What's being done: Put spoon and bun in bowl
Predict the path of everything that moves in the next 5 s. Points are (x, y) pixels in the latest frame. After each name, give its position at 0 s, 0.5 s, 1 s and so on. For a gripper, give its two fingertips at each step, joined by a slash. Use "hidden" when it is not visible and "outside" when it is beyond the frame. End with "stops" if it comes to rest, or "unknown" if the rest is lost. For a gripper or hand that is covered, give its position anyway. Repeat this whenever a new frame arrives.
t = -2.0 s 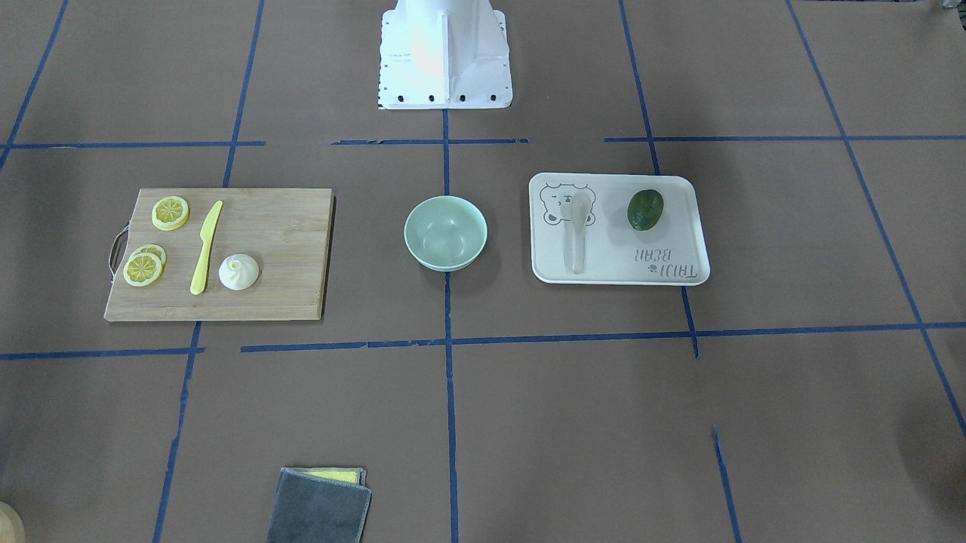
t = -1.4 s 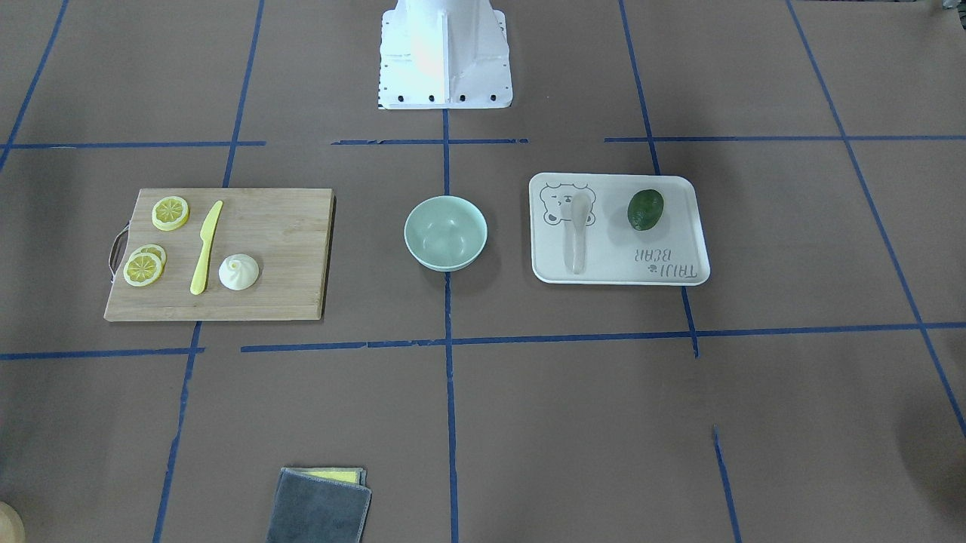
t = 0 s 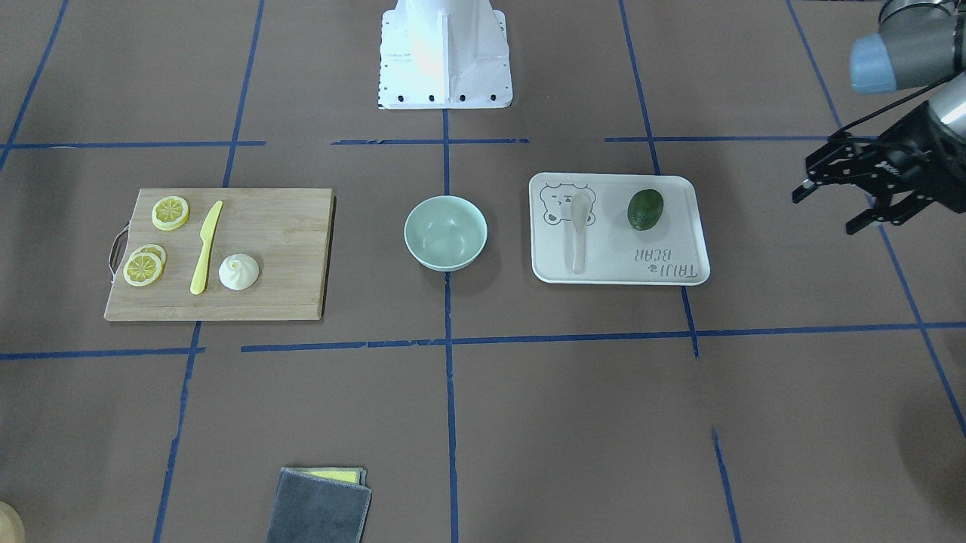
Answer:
white spoon: (577, 229) (577, 229) (577, 229) (577, 229) (577, 229) (562, 233) (528, 241) (495, 248) (471, 250) (458, 250) (446, 250)
robot's left gripper: (808, 232)/(759, 205) (670, 253)/(619, 235) (608, 245)/(560, 233) (597, 248)/(557, 237) (591, 249)/(563, 242) (581, 246)/(573, 244) (553, 249)/(544, 248) (491, 265)/(481, 263) (462, 261)/(452, 258) (469, 259)/(446, 252) (539, 279)/(486, 265)

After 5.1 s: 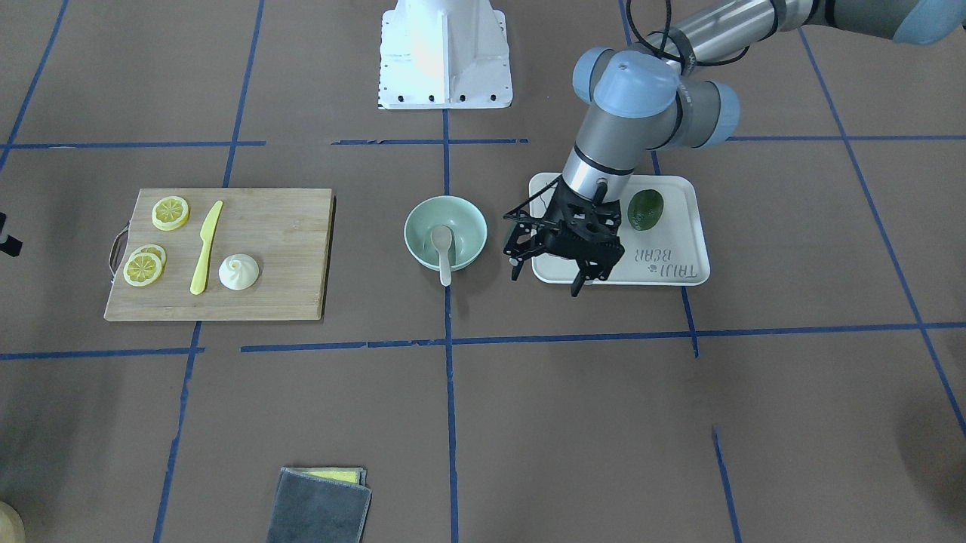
white round bun: (239, 271) (239, 271) (239, 271) (239, 271) (239, 271) (243, 271) (259, 268) (319, 254) (388, 236) (448, 221) (456, 227)
robot's left gripper: (570, 291)/(516, 277) (639, 299)/(583, 282) (640, 298)/(584, 282) (643, 299)/(587, 283) (644, 299)/(588, 283) (644, 299)/(588, 282) (650, 290)/(592, 272) (667, 266)/(609, 248) (670, 267)/(612, 249) (671, 269)/(614, 252) (718, 272)/(660, 254)
robot's right gripper: (12, 253)/outside (190, 266)/(137, 275) (257, 267)/(203, 271) (267, 270)/(214, 274) (264, 276)/(214, 278) (257, 280)/(228, 281) (271, 275)/(255, 276) (349, 256)/(330, 257) (442, 217)/(422, 216) (463, 216)/(422, 215) (401, 235)/(347, 235)

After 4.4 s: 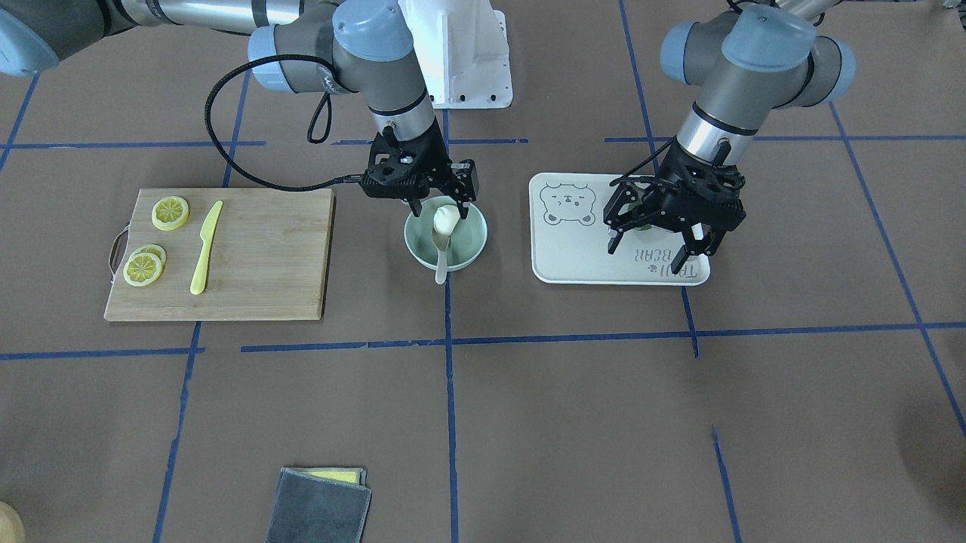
white round bun: (447, 220) (455, 226) (463, 232) stops
robot's left gripper: (671, 269)/(614, 252) (703, 271)/(646, 253) (877, 271)/(813, 247) outside/(963, 214) outside outside outside outside outside stops
robot's right gripper: (461, 217)/(426, 216) (422, 232)/(369, 231) (204, 244)/(144, 247) outside outside outside outside outside outside outside outside

